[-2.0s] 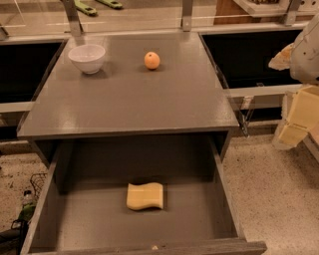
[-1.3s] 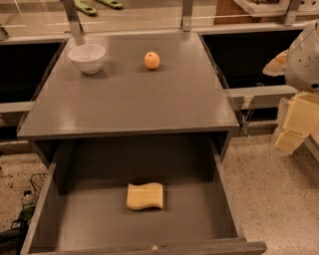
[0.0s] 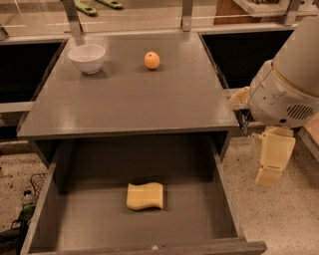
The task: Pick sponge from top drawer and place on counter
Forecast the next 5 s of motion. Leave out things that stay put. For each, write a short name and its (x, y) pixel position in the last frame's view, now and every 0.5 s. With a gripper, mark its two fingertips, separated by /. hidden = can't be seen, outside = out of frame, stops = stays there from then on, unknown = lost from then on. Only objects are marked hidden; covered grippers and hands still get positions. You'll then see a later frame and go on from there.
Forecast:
robot gripper: (261, 188)/(228, 105) (255, 195)/(215, 112) (245, 201)/(211, 119) (232, 210)/(205, 128) (224, 215)/(197, 135) (220, 213)/(199, 134) (208, 206)/(202, 131) (201, 206)/(196, 134) (191, 207)/(188, 137) (182, 209)/(179, 142) (171, 213)/(171, 148)

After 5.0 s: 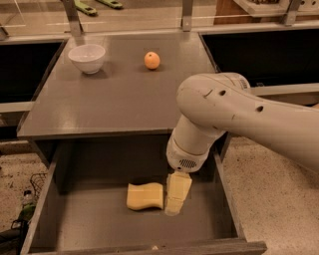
robot gripper: (171, 213)/(171, 148) (166, 215)/(168, 153) (163, 215)/(167, 155) (160, 214)/(165, 156) (157, 213)/(163, 156) (157, 212)/(163, 158) (157, 212)/(163, 158) (154, 217)/(161, 165) (154, 220)/(161, 169) (151, 222)/(156, 171) (148, 224)/(151, 173)

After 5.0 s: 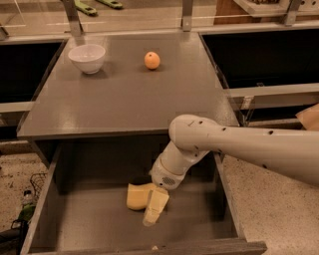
yellow sponge: (145, 196) (145, 196) (145, 196) (144, 198) (141, 204) (140, 205) (140, 206) (137, 204) (135, 202) (134, 198) (135, 192)
robot gripper: (148, 224)/(151, 173) (149, 225)/(153, 175) (151, 227)/(156, 177) (149, 219)/(151, 185) (149, 213)/(150, 194) (148, 213)/(149, 194) (148, 214)/(149, 195) (145, 213)/(146, 194) (144, 210)/(145, 190) (143, 206)/(145, 186) (146, 201)/(147, 180)

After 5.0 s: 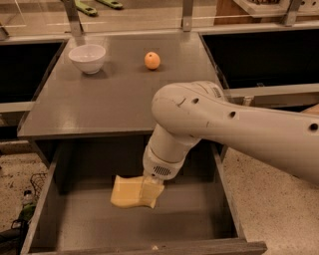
yellow sponge: (135, 192) (136, 184) (137, 177) (137, 167) (139, 153) (140, 138) (143, 124) (141, 112) (141, 107) stops
robot gripper: (146, 201)/(147, 180) (146, 193)/(147, 173) (147, 186)/(148, 165) (148, 176)/(149, 155) (150, 162)/(151, 141) (151, 147)/(153, 126) (153, 132)/(155, 112) (151, 120)/(152, 101) (151, 114)/(152, 96) stops

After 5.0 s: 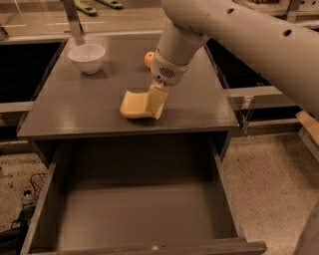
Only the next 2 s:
yellow sponge: (142, 105) (139, 109) (138, 111) stops
robot gripper: (151, 112)/(153, 95) (148, 116)/(150, 99) (147, 118)/(149, 101) stops

